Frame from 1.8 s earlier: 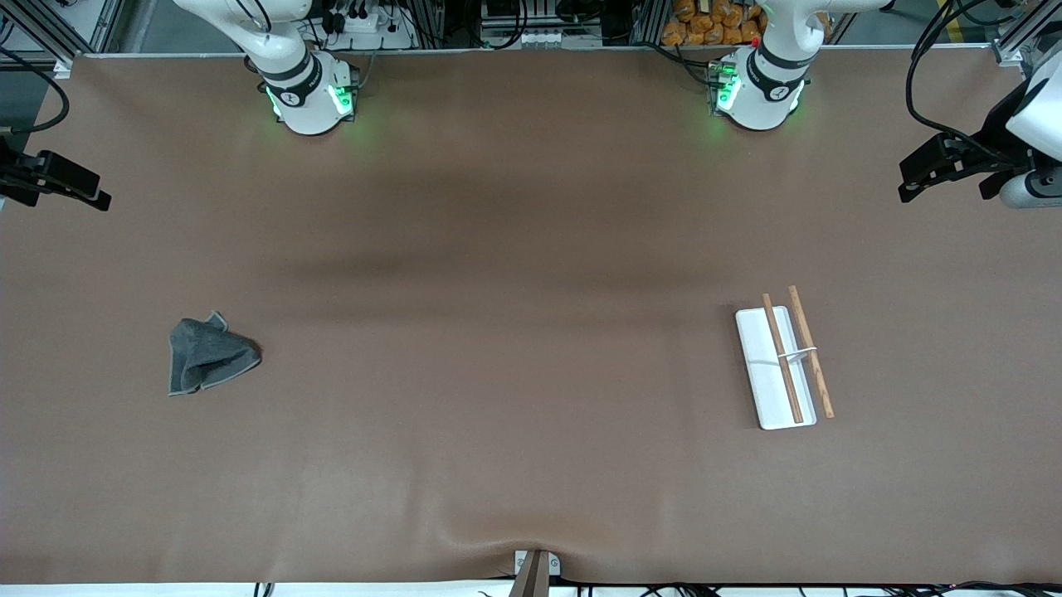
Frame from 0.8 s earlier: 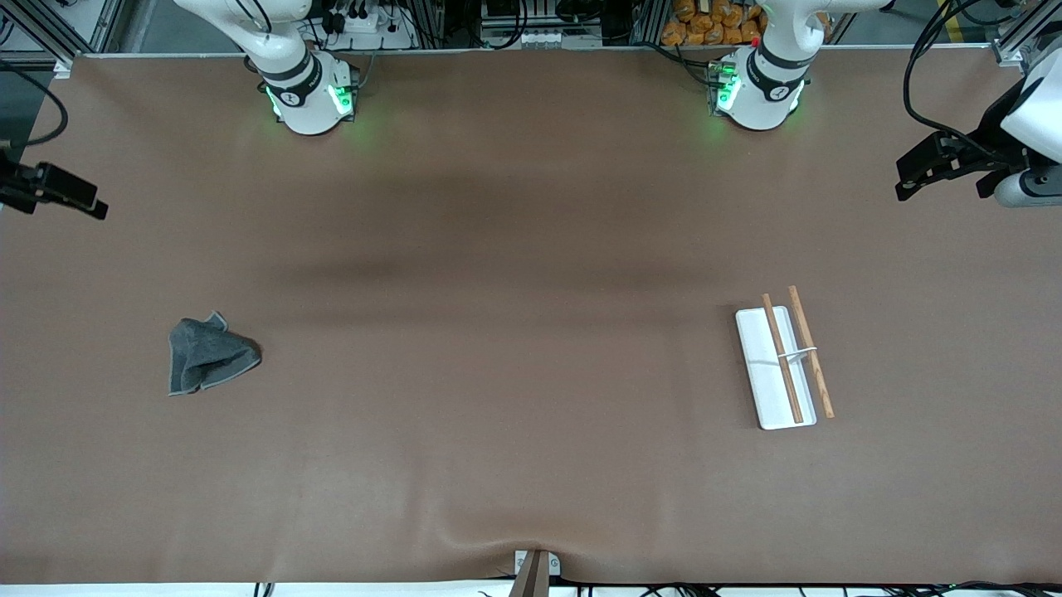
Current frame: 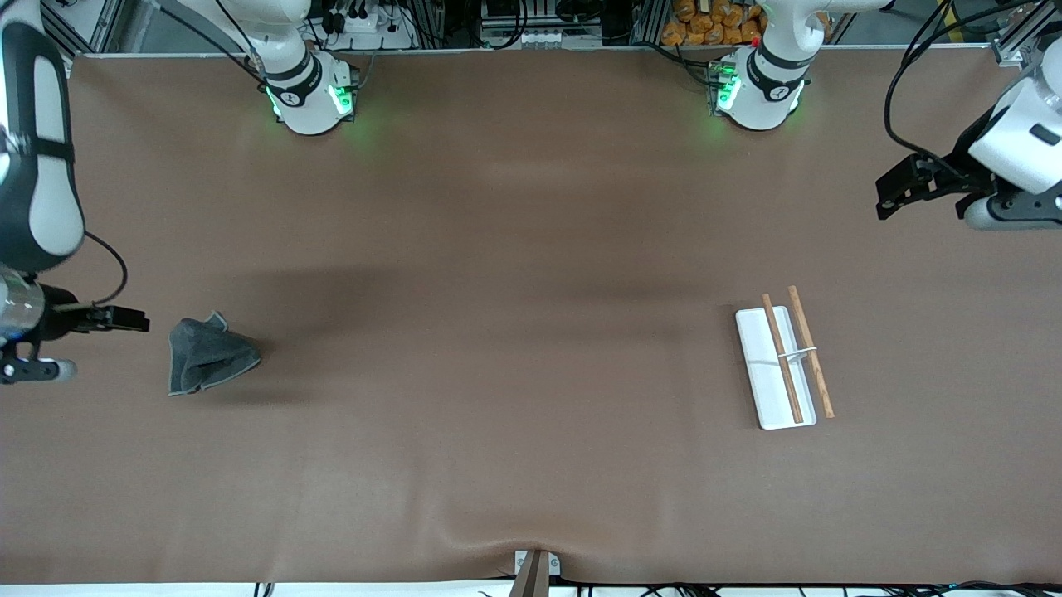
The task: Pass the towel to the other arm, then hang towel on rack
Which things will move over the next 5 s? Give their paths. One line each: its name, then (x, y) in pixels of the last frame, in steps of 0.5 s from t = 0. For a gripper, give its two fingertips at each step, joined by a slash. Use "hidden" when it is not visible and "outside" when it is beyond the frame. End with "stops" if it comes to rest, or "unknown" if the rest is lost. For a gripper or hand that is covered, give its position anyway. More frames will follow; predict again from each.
dark grey towel: (211, 353) (211, 353) (211, 353) (211, 354) (211, 355) (208, 357) (221, 365) (313, 368) (390, 352) (467, 336) (541, 320)
robot's left gripper: (886, 210)/(961, 207) (871, 238)/(943, 237) (863, 253)/(933, 252) (857, 267)/(926, 266) (856, 268)/(924, 267) (855, 269)/(924, 268) (855, 269)/(923, 268) (859, 266)/(928, 265) (861, 264)/(931, 263) (864, 260)/(935, 259) (838, 261)/(907, 263)
robot's right gripper: (88, 326)/(143, 325) (131, 333)/(179, 330) (158, 335)/(202, 326) (175, 338)/(213, 319) (185, 335)/(202, 326) (190, 333)/(192, 332) (195, 349)/(197, 348) (292, 350)/(294, 348) (374, 340)/(376, 338) (465, 325)/(467, 323) (529, 305)/(531, 303)

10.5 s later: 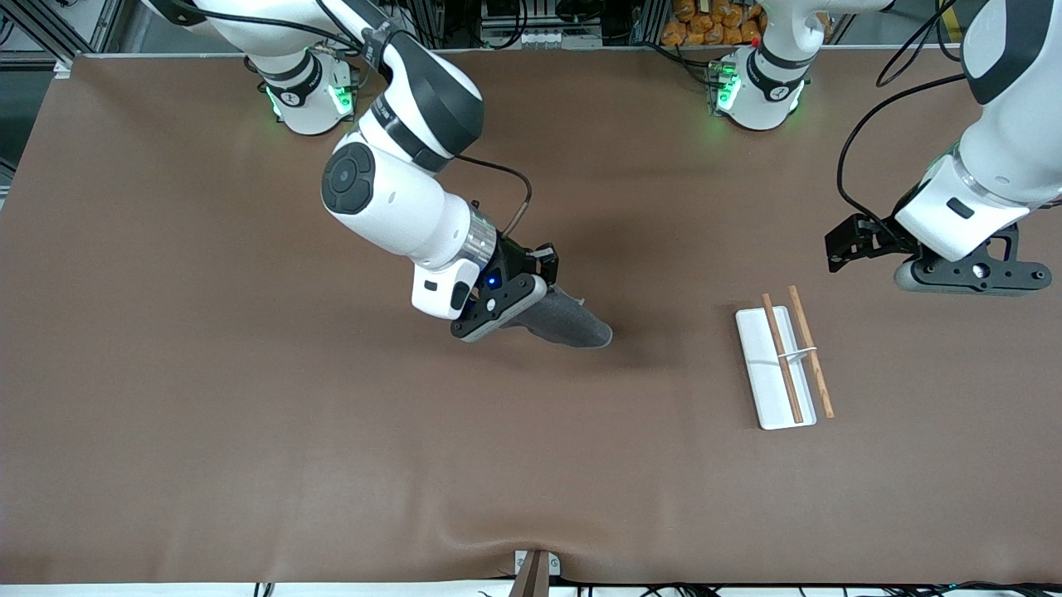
dark grey towel: (558, 318) (556, 320) (554, 319) (553, 317) (553, 317) (553, 317) (553, 316) (557, 319) (606, 332) (728, 348) (771, 352)
robot's left gripper: (836, 262)/(906, 265) (839, 258)/(910, 261) (838, 258)/(909, 261) (753, 283)/(811, 280) (647, 313)/(691, 293) (594, 332)/(626, 296) (588, 334)/(606, 310) (599, 328)/(600, 327) (645, 332)/(646, 331) (759, 330)/(761, 329) (833, 338)/(834, 337)
robot's right gripper: (551, 298)/(553, 297) (549, 300)/(552, 298) (547, 299)/(550, 297) (546, 297)/(548, 296) (545, 297)/(547, 296) (545, 297)/(547, 295) (545, 297)/(547, 295) (545, 297)/(547, 295) (530, 299)/(544, 290) (458, 297)/(505, 271) (303, 303)/(355, 286)

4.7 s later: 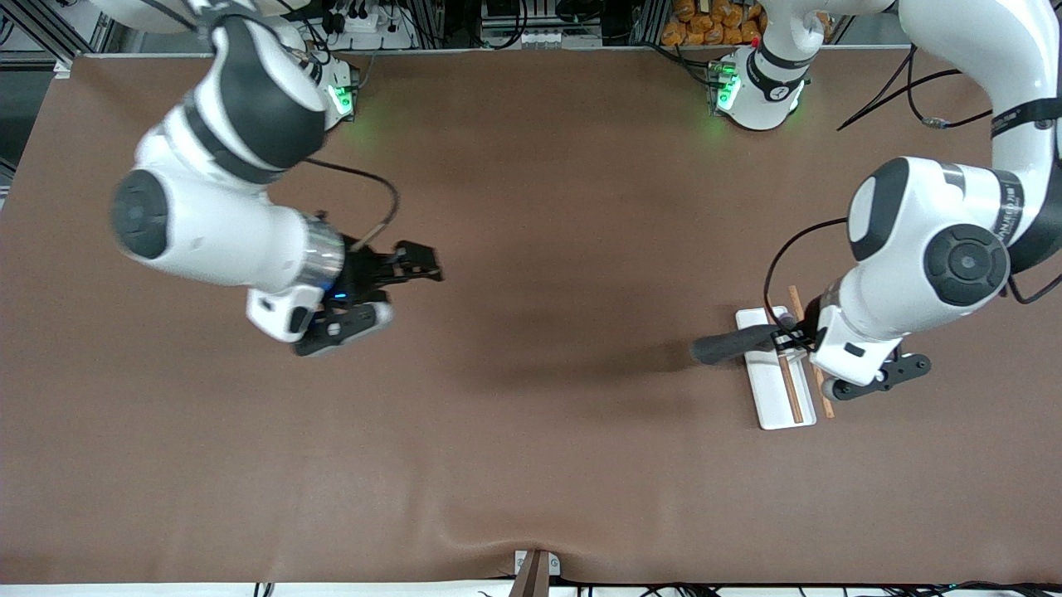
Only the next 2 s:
dark grey towel: (743, 342) (795, 360) stops
robot's left gripper: (793, 333)/(795, 332) (865, 339)/(867, 339) (870, 341)/(885, 337) (874, 351)/(926, 340) (911, 336)/(975, 327)
robot's right gripper: (395, 298)/(444, 275) (248, 289)/(303, 277) (125, 247)/(189, 245) (52, 203)/(119, 207) (45, 200)/(110, 203)

